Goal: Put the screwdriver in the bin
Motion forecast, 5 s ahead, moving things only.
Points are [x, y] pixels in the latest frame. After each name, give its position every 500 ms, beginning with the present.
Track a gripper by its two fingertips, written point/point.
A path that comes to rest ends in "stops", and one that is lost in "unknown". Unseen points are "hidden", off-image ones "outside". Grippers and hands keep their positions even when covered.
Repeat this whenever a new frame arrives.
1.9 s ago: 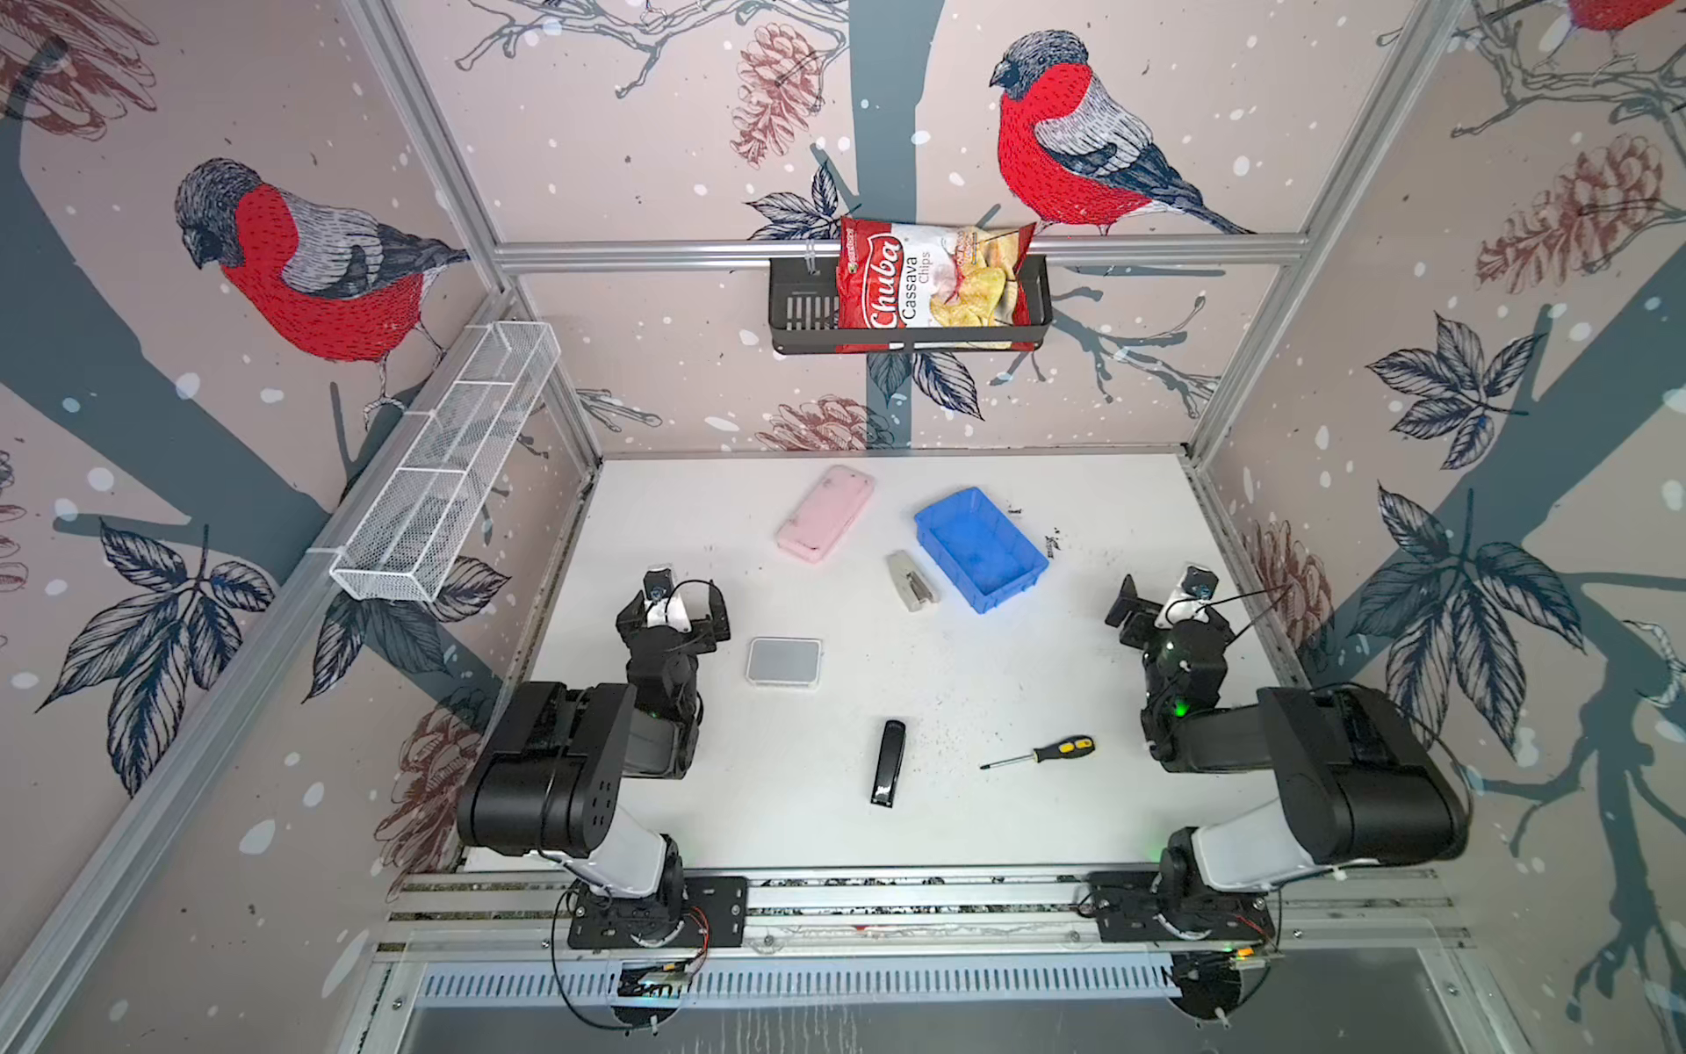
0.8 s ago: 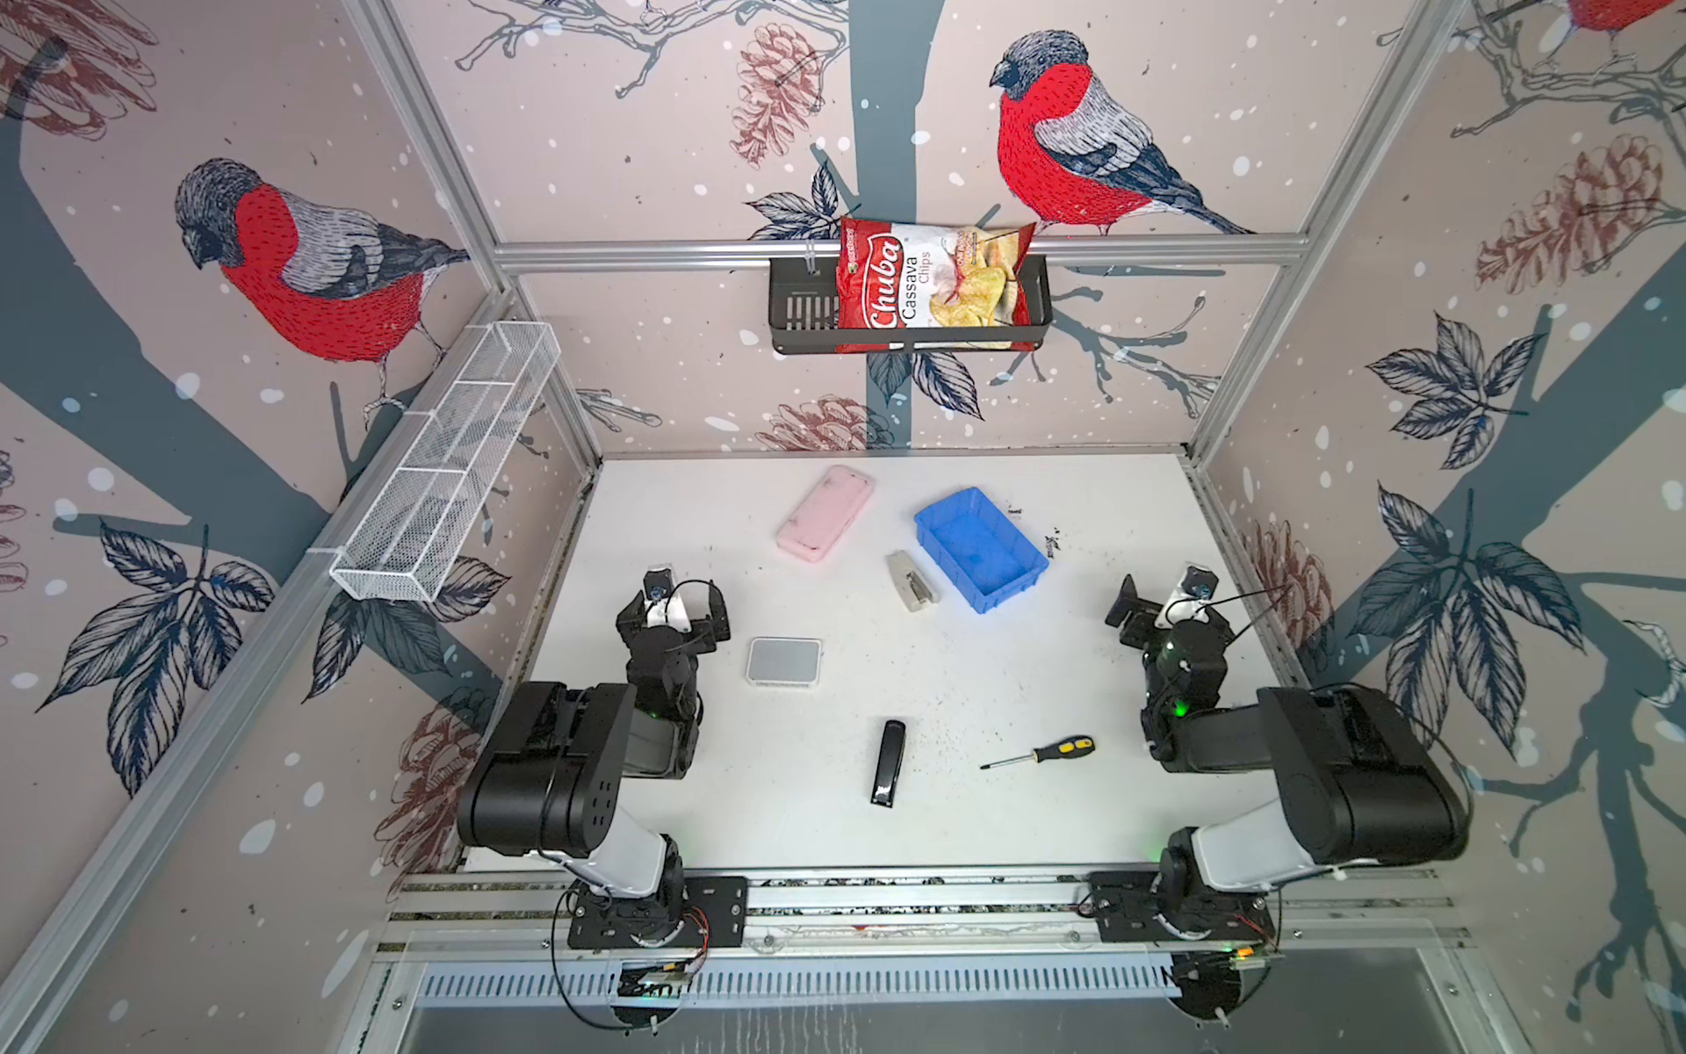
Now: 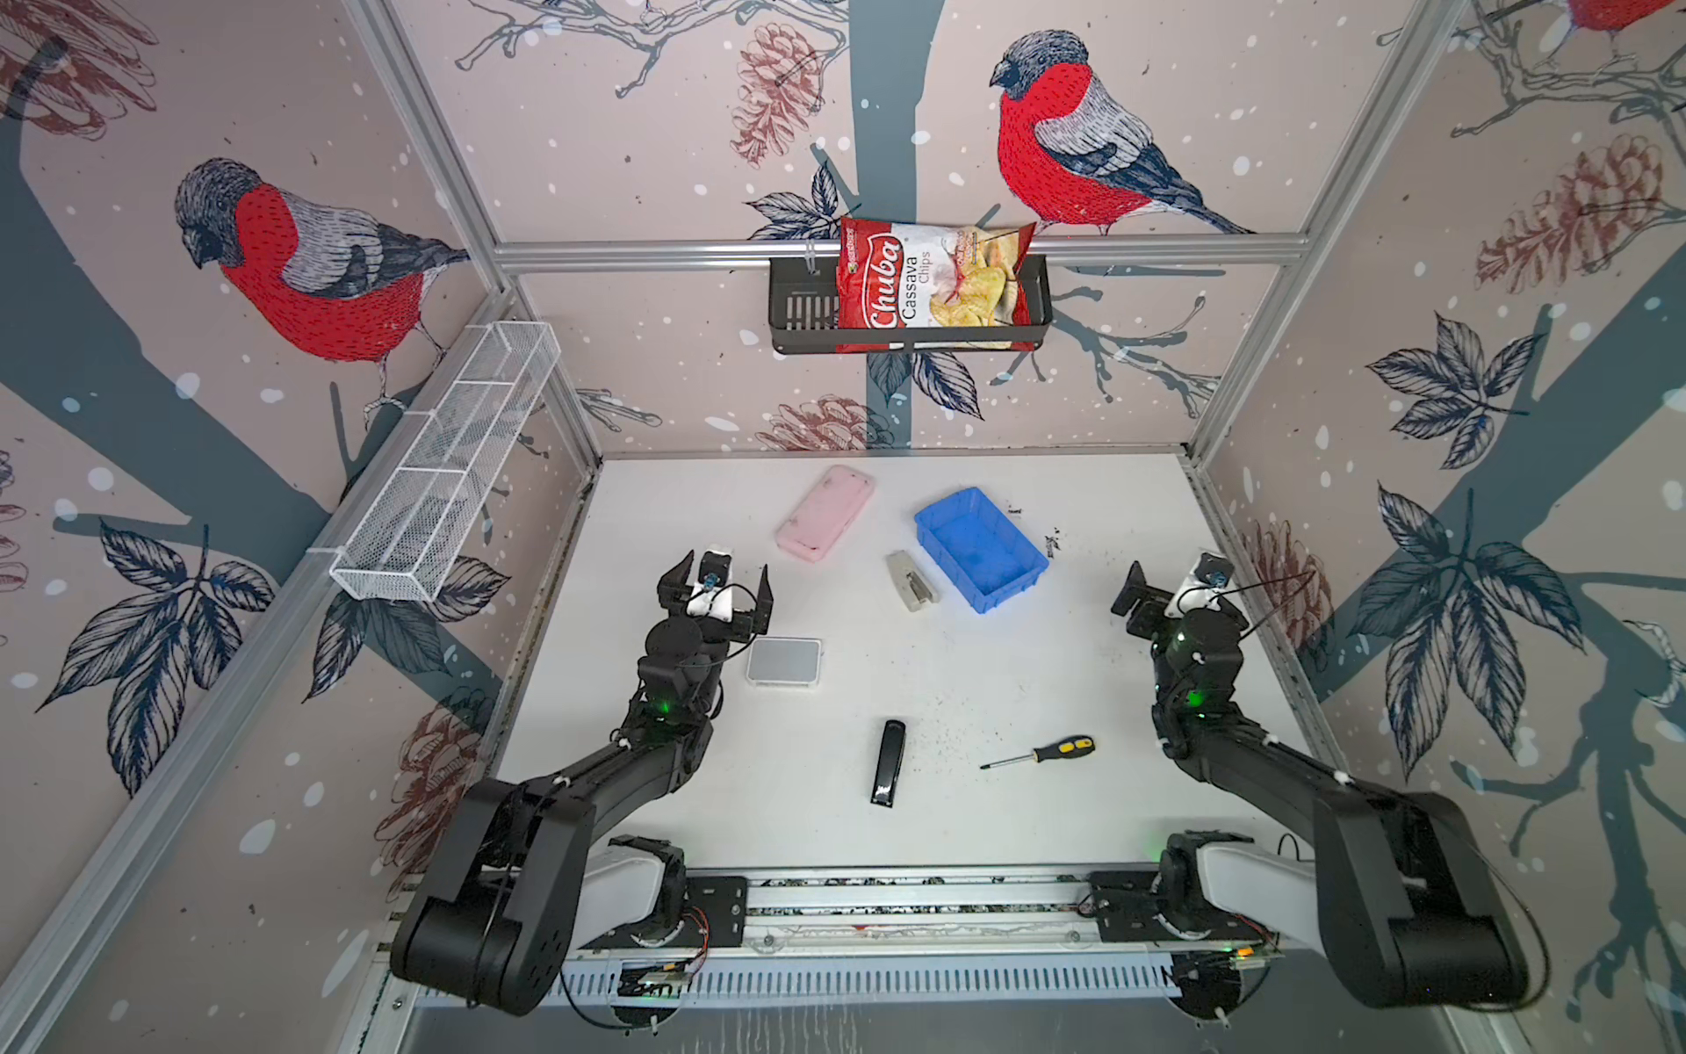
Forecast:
screwdriver with black and yellow handle: [1043, 754] [1043, 754] [1043, 754] [1043, 754] [1043, 755] [1042, 757] [1041, 759] [1046, 751] [1049, 682] [1035, 617] [1006, 548]
left gripper: [690, 553]/[767, 564] [756, 551]/[817, 593] [801, 587]/[843, 646] [846, 623]/[869, 698] [865, 639]/[880, 721] [867, 643]/[880, 724] [869, 646]/[880, 727] [867, 638]/[882, 719] [861, 619]/[888, 696] [853, 603]/[888, 675] [848, 598]/[885, 669]
right gripper: [1135, 559]/[1209, 574] [1112, 545]/[1178, 564] [1096, 610]/[1141, 653] [1081, 675]/[1105, 742] [1076, 709]/[1089, 779] [1078, 724]/[1087, 782] [1080, 738]/[1085, 785] [1088, 725]/[1096, 769] [1091, 669]/[1099, 706] [1078, 603]/[1083, 635] [1041, 538]/[1046, 564]

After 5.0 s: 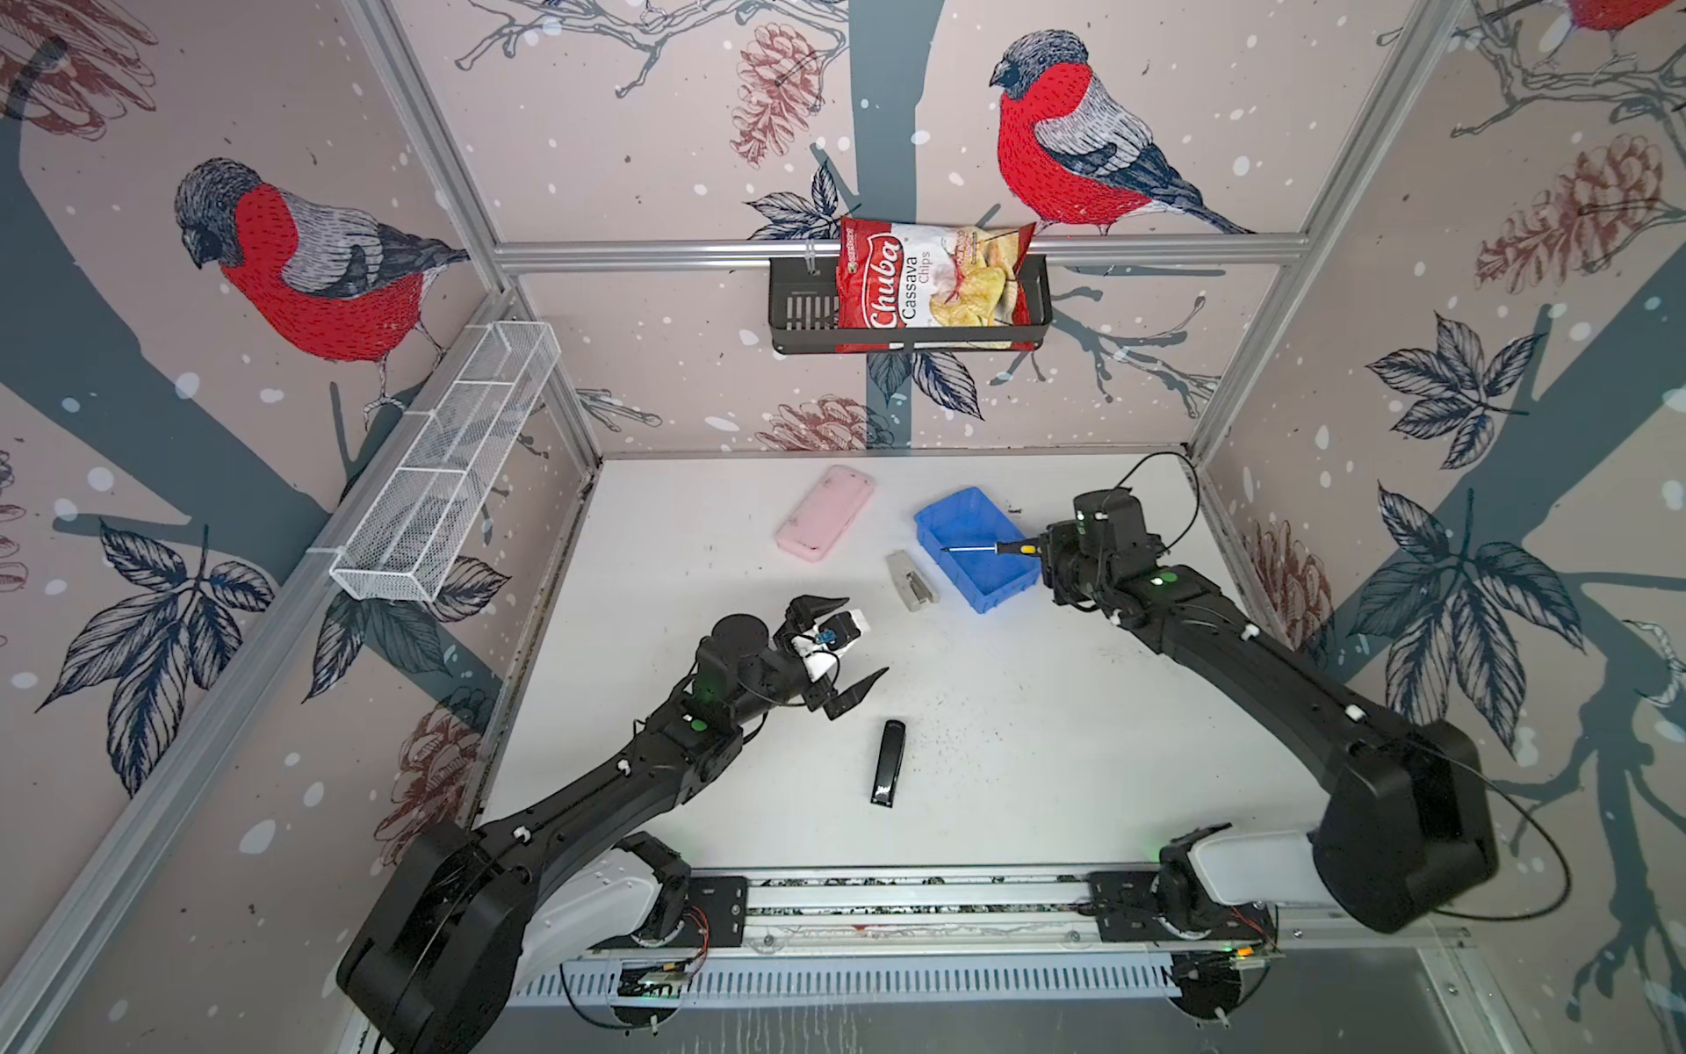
screwdriver with black and yellow handle: [1006, 548] [994, 540] [982, 533] [974, 536] [975, 553] stops
left gripper: [848, 598]/[885, 669] [846, 599]/[885, 669] [844, 600]/[885, 669] [843, 601]/[885, 669] [838, 598]/[882, 664] [804, 582]/[859, 635] [772, 569]/[825, 611] [695, 579]/[765, 594] [653, 600]/[731, 599] [639, 600]/[719, 592] [640, 598]/[721, 588]
right gripper: [1041, 538]/[1046, 564] [1021, 529]/[1026, 555] [1001, 520]/[1006, 546] [995, 518]/[1000, 551] [1006, 506]/[1014, 566] [1035, 495]/[1051, 564] [1064, 485]/[1122, 509] [1121, 498]/[1188, 520] [1142, 530]/[1213, 550] [1145, 572]/[1214, 588] [1133, 578]/[1204, 593]

